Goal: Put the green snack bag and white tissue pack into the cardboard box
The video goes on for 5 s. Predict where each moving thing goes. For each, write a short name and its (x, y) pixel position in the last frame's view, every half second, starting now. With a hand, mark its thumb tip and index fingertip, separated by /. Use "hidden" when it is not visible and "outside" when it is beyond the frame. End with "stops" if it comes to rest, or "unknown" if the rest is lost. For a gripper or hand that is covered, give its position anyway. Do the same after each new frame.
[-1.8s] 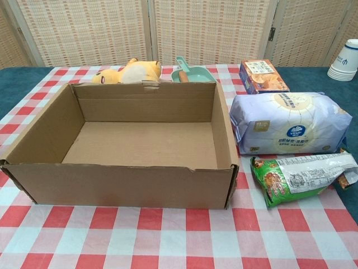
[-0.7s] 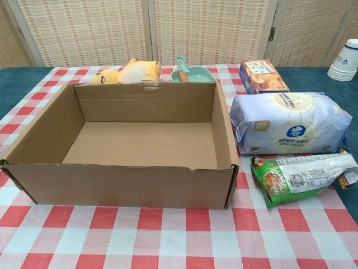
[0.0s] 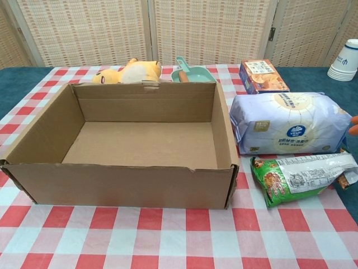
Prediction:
green snack bag: (303, 178) (303, 178) (303, 178) (303, 178) (303, 178) (303, 178) (309, 182) (314, 180) (316, 168) (322, 141) (309, 103)
robot hand with orange fingertips: (357, 191)/(350, 132) (357, 201)/(323, 141) (357, 206)/(315, 149) (347, 206)/(309, 154) (345, 203)/(312, 156) (340, 199)/(312, 160) (334, 195)/(320, 167) (334, 190)/(336, 172) (332, 185)/(345, 168) (337, 163)/(352, 142) (323, 127)/(342, 101)

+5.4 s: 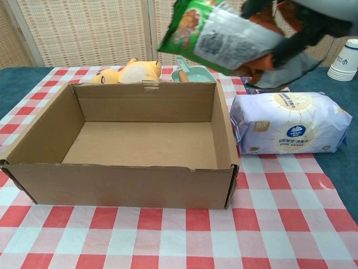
green snack bag: (237, 44) (152, 69) (136, 113) (143, 148) stops
white tissue pack: (290, 123) (290, 123) (290, 123) (290, 123) (290, 123) (290, 123) (290, 123) (290, 123) (293, 125) (298, 127) (305, 72)
robot hand with orange fingertips: (245, 66)/(277, 37) (160, 87)/(178, 65) (145, 105)/(133, 65) (193, 93)/(157, 35) (293, 66)/(257, 10) (351, 97)/(310, 43) (328, 119)/(290, 69) (307, 130)/(270, 81) (298, 134)/(268, 89) (295, 133)/(276, 94) (307, 81)/(286, 32)

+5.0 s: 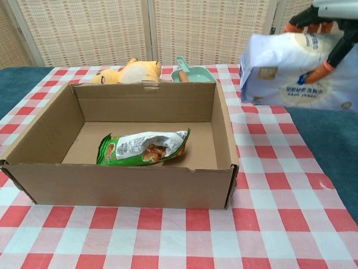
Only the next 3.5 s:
white tissue pack: (305, 72) (227, 29) (125, 66) (127, 109) (129, 114) stops
robot hand with orange fingertips: (307, 81)/(286, 32) (226, 37)/(200, 1) (131, 77)/(104, 14) (130, 105)/(99, 44) (170, 53)/(129, 7) outside outside outside

